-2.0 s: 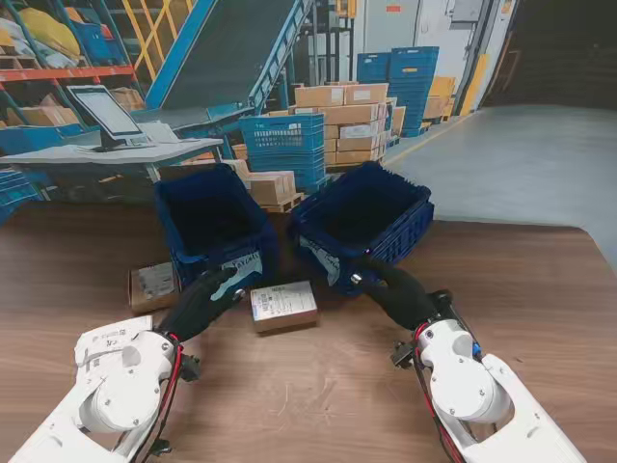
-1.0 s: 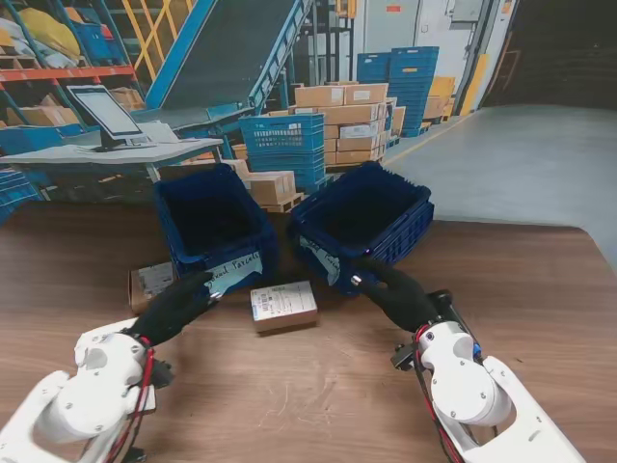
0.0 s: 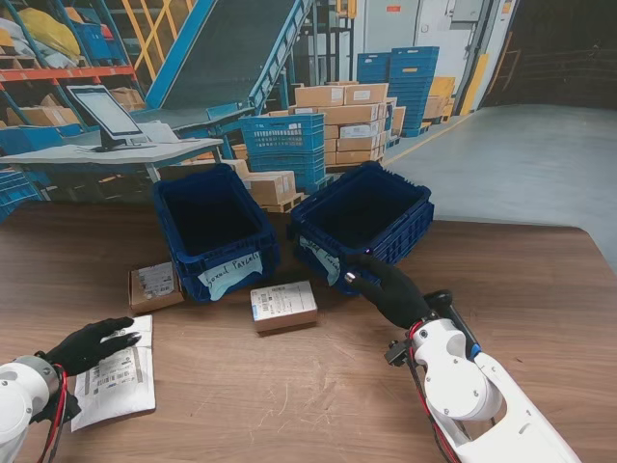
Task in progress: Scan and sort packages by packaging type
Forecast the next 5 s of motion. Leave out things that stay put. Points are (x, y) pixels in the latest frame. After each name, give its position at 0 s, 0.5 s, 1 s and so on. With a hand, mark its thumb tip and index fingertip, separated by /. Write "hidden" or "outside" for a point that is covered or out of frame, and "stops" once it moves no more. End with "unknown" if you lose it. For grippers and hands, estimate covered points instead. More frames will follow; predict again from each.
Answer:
white padded mailer: (114, 372) (114, 372) (115, 372) (116, 372) (112, 376) (111, 376) (108, 385) (106, 386) (100, 385) (101, 388) (119, 373)
left hand: (139, 337)/(132, 321) (129, 331)/(118, 316) (132, 333)/(118, 318) (137, 338)/(119, 318) (129, 345)/(119, 318) (128, 342)/(118, 318) (119, 357)/(99, 328) (122, 367)/(102, 332) (106, 365)/(99, 328) (106, 367)/(101, 331) (114, 350)/(105, 317)

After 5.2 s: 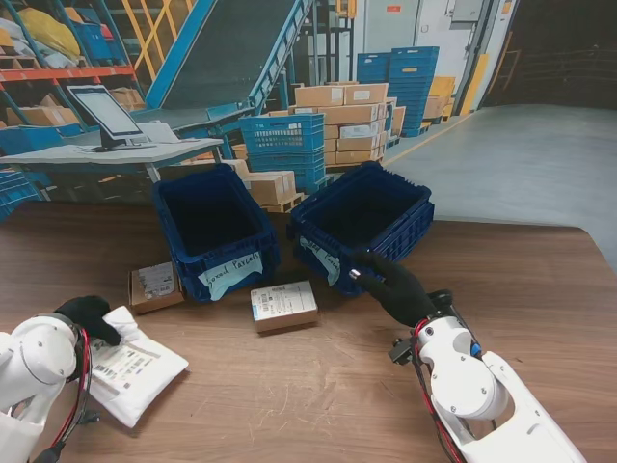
white padded mailer: (126, 367) (148, 353) (195, 340) (235, 333) (262, 338) (289, 348) (308, 353) (316, 356) (319, 361) (325, 382) (325, 382)
left hand: (118, 342)/(107, 312) (138, 328)/(129, 294) (184, 314)/(176, 279) (222, 307)/(210, 272) (248, 312)/(231, 278) (274, 321)/(259, 287) (295, 326)/(278, 292) (305, 325)/(290, 294) (310, 322)/(299, 300) (313, 326)/(304, 305) (307, 320)/(298, 300)
right hand: (351, 273)/(355, 256) (352, 273)/(356, 255) (355, 272)/(358, 254) (357, 271)/(360, 254) (358, 270)/(361, 253) (363, 268)/(366, 251) (367, 267)/(370, 251) (369, 266)/(371, 251) stops

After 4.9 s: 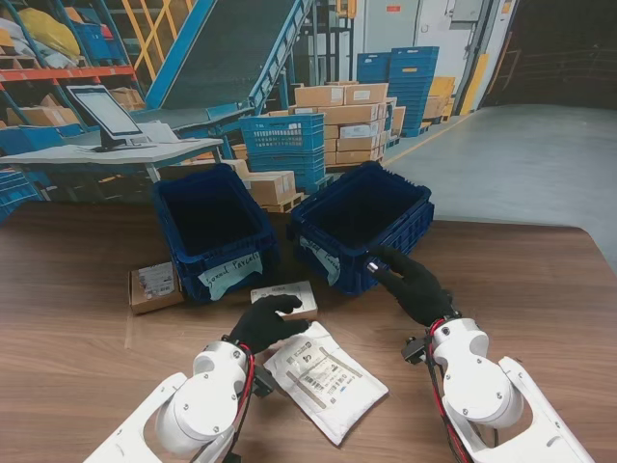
black and blue barcode scanner: (449, 320) hidden (449, 320) (449, 320) (449, 320) (449, 320) (445, 321) (440, 324) (436, 324) (436, 320) (441, 310)
left hand: (309, 324)/(301, 303) (298, 306)/(288, 287) (286, 296)/(276, 279) (280, 291)/(271, 275) (276, 290)/(267, 273) (277, 291)/(268, 273) (277, 292)/(268, 273) (275, 292)/(267, 273) stops
right hand: (369, 265)/(372, 251) (381, 269)/(387, 251) (407, 291)/(420, 271) (425, 314)/(420, 300) (434, 322)/(437, 301) (440, 327)/(454, 308) (437, 323)/(450, 305) (431, 331)/(445, 311) (424, 326)/(430, 305) (425, 323)/(425, 301) (439, 324)/(428, 294)

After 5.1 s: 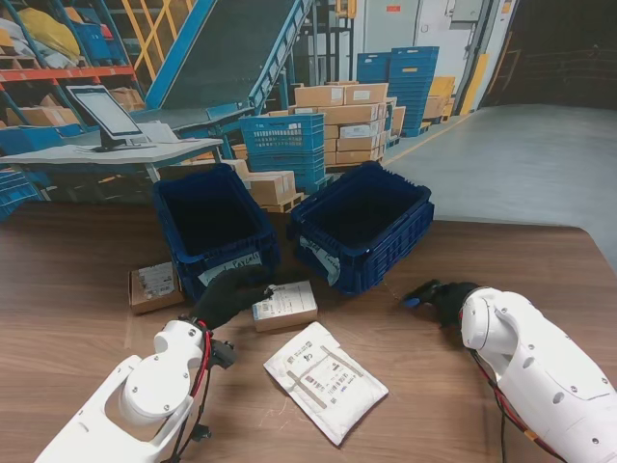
black and blue barcode scanner: (442, 308) (444, 300) (441, 290) (439, 290) (419, 301) (393, 318) (381, 337) (373, 356) (367, 366) (364, 371) (364, 374)
left hand: (272, 290)/(264, 271) (273, 290)/(264, 271) (276, 293)/(268, 273) (284, 297)/(274, 276) (289, 301)/(279, 279) (292, 302)/(283, 281) stops
right hand: (442, 324)/(429, 293) (443, 315)/(431, 286) (439, 306)/(427, 276) (437, 306)/(426, 277) (418, 318)/(408, 291) (393, 338)/(384, 309) (382, 356)/(371, 330) (376, 374)/(363, 350) (370, 383)/(359, 360) (367, 390)/(357, 366) (366, 393)/(356, 370)

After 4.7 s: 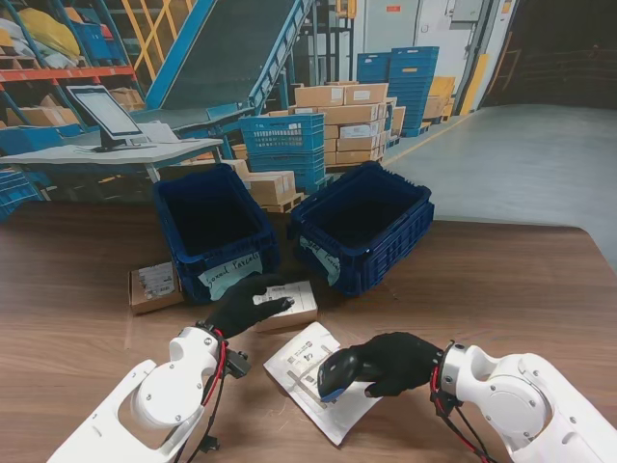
black and blue barcode scanner: (363, 373) (364, 375) (370, 357) (376, 339) (382, 323) (385, 315) stops
left hand: (293, 302)/(284, 281) (293, 302)/(284, 281) (298, 312)/(291, 290) (302, 322)/(298, 299) (304, 334)/(301, 311) (308, 352)/(306, 328) (313, 361)/(309, 332) (320, 364)/(310, 330) (327, 366)/(314, 330) (324, 356)/(314, 320) (319, 354)/(314, 322)
right hand: (366, 393)/(356, 368) (366, 394)/(357, 370) (371, 377)/(361, 353) (375, 361)/(366, 335) (379, 344)/(370, 318) (382, 338)/(375, 310) (382, 335)/(376, 306) stops

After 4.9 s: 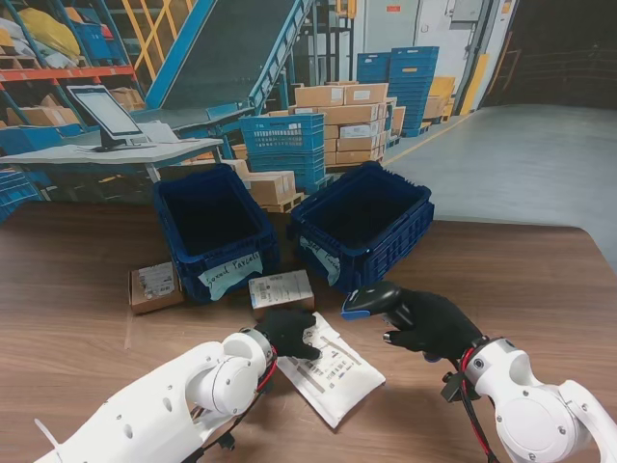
white padded mailer: (325, 369) (311, 382) (298, 394) (295, 396) (296, 396) (302, 393) (315, 384) (320, 380) (320, 380) (318, 382) (308, 382)
left hand: (319, 354)/(314, 321) (318, 353)/(314, 326) (317, 351)/(313, 330) (299, 359)/(298, 336) (285, 373)/(288, 351) (291, 378)/(294, 357) (310, 364)/(311, 342) (319, 353)/(315, 323) (321, 358)/(318, 320) (319, 361)/(320, 328) (312, 355)/(317, 330)

